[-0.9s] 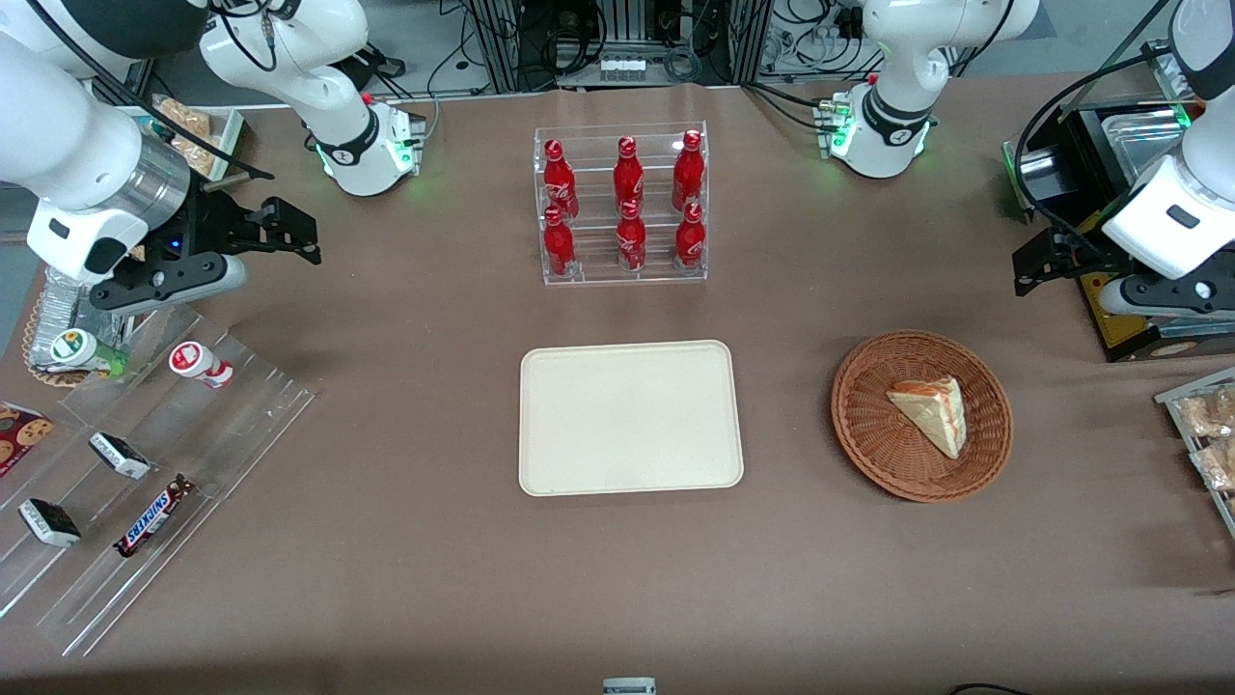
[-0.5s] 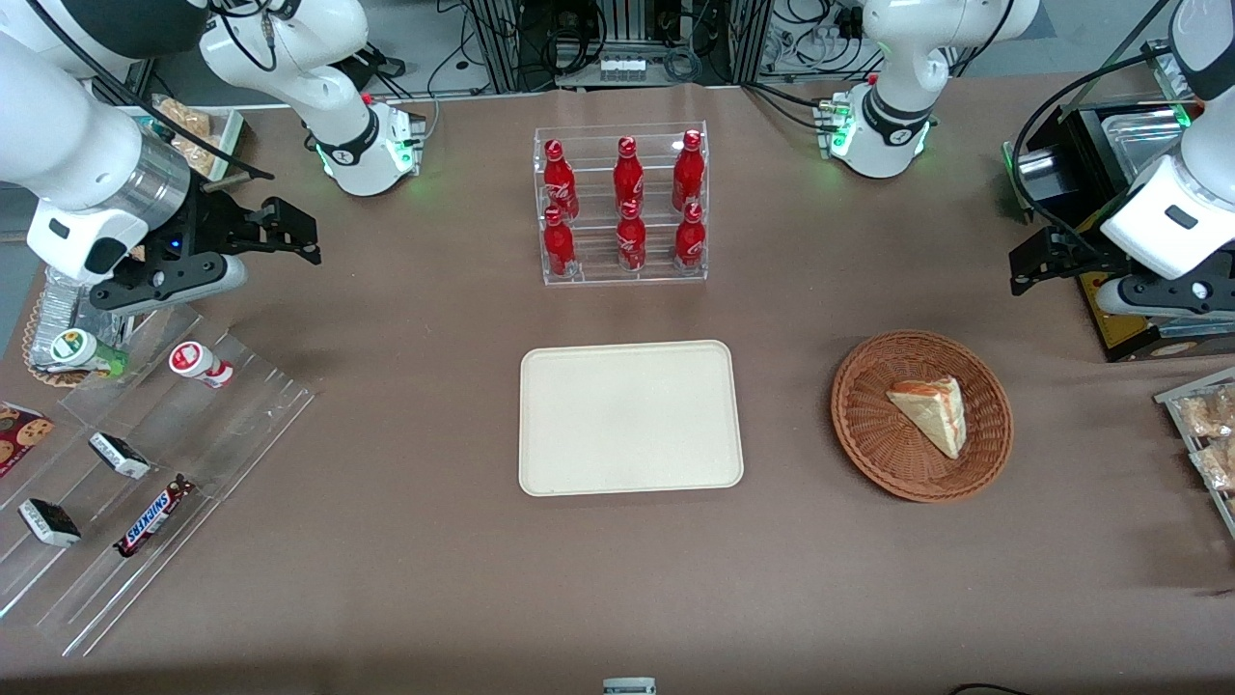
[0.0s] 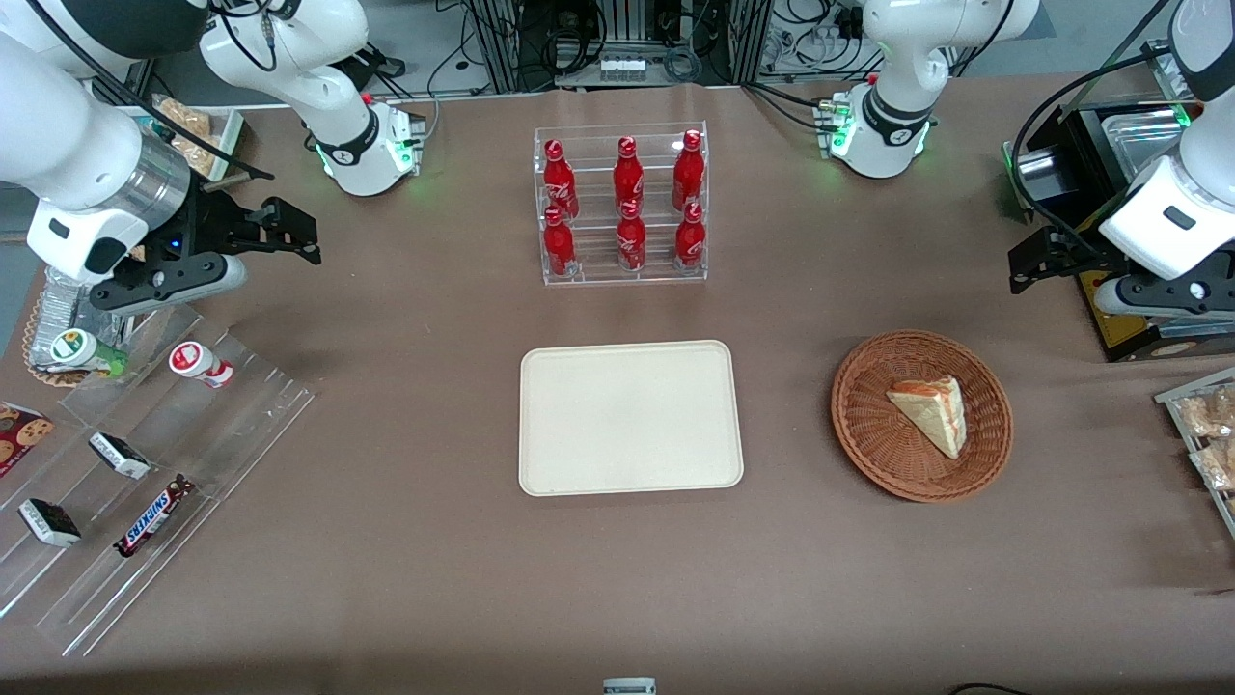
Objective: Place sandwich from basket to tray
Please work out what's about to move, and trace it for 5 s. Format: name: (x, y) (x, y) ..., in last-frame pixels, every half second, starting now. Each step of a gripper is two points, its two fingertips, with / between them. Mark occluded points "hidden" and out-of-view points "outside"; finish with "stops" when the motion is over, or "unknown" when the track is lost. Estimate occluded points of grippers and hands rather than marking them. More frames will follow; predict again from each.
triangular sandwich: (932, 413) (932, 413) (932, 413) (932, 413) (932, 413) (932, 417) (818, 428) (705, 427) (643, 417) (631, 411) (631, 411)
gripper: (1015, 288)/(1097, 291) (982, 312)/(1055, 315) (944, 358)/(1006, 361) (928, 397)/(977, 375) (929, 420)/(961, 385) (932, 413)/(943, 399) (854, 416)/(862, 409) (683, 413)/(691, 410) (635, 396)/(642, 395) (626, 399)/(649, 396) (616, 391)/(673, 383)

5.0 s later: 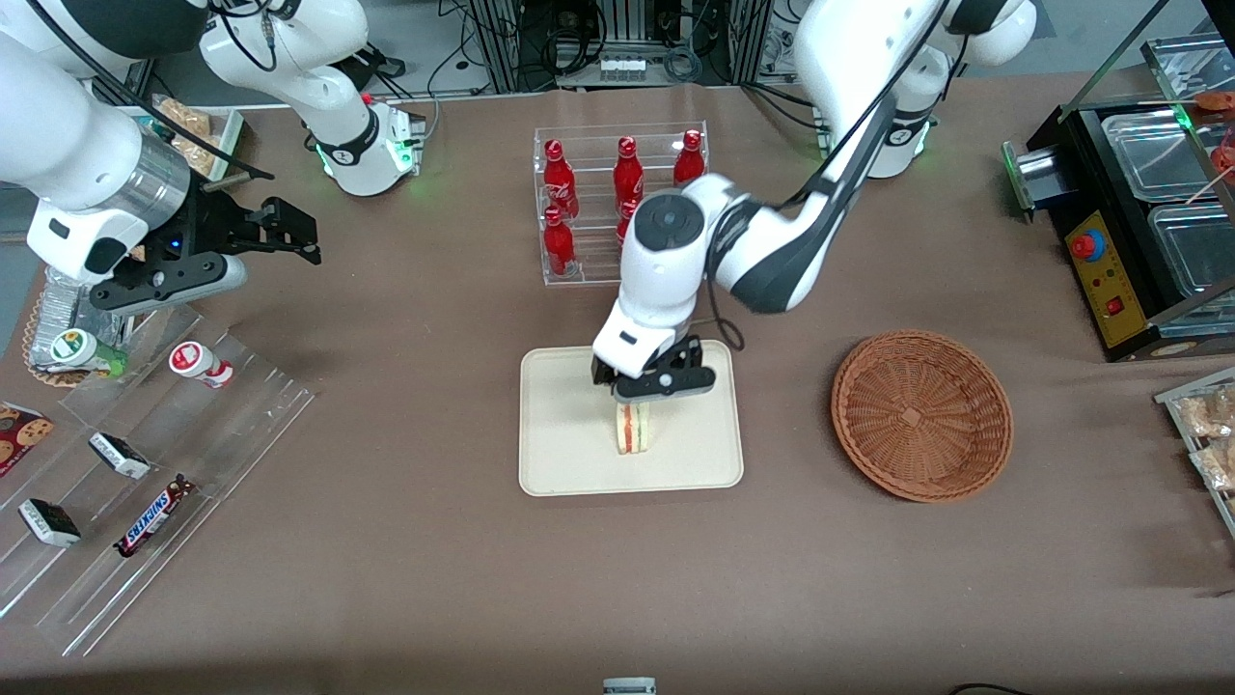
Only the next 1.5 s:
gripper: (616, 391)/(673, 383) (701, 383)/(763, 366) (837, 392)/(901, 374) (945, 349)/(1016, 338)

